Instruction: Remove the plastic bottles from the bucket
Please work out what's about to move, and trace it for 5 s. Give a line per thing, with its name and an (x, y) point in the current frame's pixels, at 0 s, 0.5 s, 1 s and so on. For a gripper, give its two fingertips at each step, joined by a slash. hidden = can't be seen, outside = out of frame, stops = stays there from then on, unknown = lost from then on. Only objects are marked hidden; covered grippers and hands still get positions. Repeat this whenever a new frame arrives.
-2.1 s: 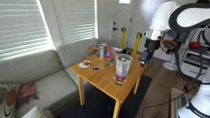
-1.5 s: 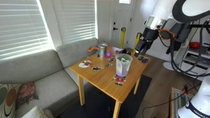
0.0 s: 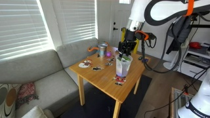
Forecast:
gripper: (127, 56)/(121, 57) (125, 57)/(120, 58) (124, 59)/(119, 59) (121, 59)/(121, 59) (121, 59)/(121, 59) (121, 58)/(119, 58) (122, 58)/(115, 58) (118, 58)/(115, 58) (120, 57)/(114, 58) (122, 55)/(113, 55) (120, 56)/(116, 57)

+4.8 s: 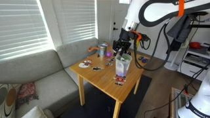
white and purple pouch with orange label: (121, 67) (121, 67) (121, 67) (121, 67) (121, 67) (121, 67) (121, 67) (121, 67) (120, 67) (120, 64) (121, 56)
gripper: (120, 55)/(115, 55) (120, 58)/(118, 58) (121, 58)/(118, 58) (121, 59)/(118, 59) (121, 59)/(119, 59) (122, 59)/(118, 60) (121, 59)/(119, 59) (124, 60)/(118, 60) (123, 61)/(119, 61) (122, 60)/(120, 60) (124, 49)/(121, 49)

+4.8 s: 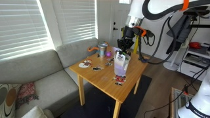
white and purple pouch with orange label: (120, 61) (123, 48) (126, 42) (131, 49) (135, 56) (137, 60) (138, 62) stops
gripper: (123, 54)/(121, 54) (125, 41)/(123, 41) (130, 36)/(128, 35) (134, 43)/(132, 42) (137, 51)/(135, 51) (139, 55)/(138, 55) (140, 56)/(138, 56) (142, 50)/(137, 51) (140, 44)/(134, 44) (132, 48)/(125, 48) (129, 52)/(122, 53)

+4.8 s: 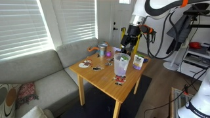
white and purple pouch with red label: (123, 66) (123, 66) (123, 66) (123, 66) (123, 66) (123, 66) (122, 65) (123, 58) (127, 44) (136, 40) (144, 42)
gripper: (130, 51)/(123, 51) (128, 53)/(121, 53) (127, 55)/(120, 55) (126, 56)/(120, 57) (125, 58)/(121, 58) (125, 59)/(121, 60) (124, 60)/(122, 60) (124, 54)/(122, 54) (130, 39)/(129, 39) (140, 32)/(139, 32) (148, 36)/(148, 37)

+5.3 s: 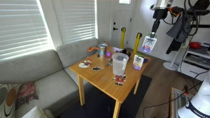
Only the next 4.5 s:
white and purple pouch with red label: (149, 44) (148, 49) (147, 53) (146, 56) (145, 58) stops
gripper: (152, 38)/(152, 38) (153, 44)/(152, 44) (149, 49)/(149, 49) (147, 52)/(147, 52) (146, 54)/(145, 55) (147, 53)/(145, 54) (147, 49)/(145, 51) (150, 39)/(146, 40) (153, 33)/(146, 33) (154, 32)/(146, 33)

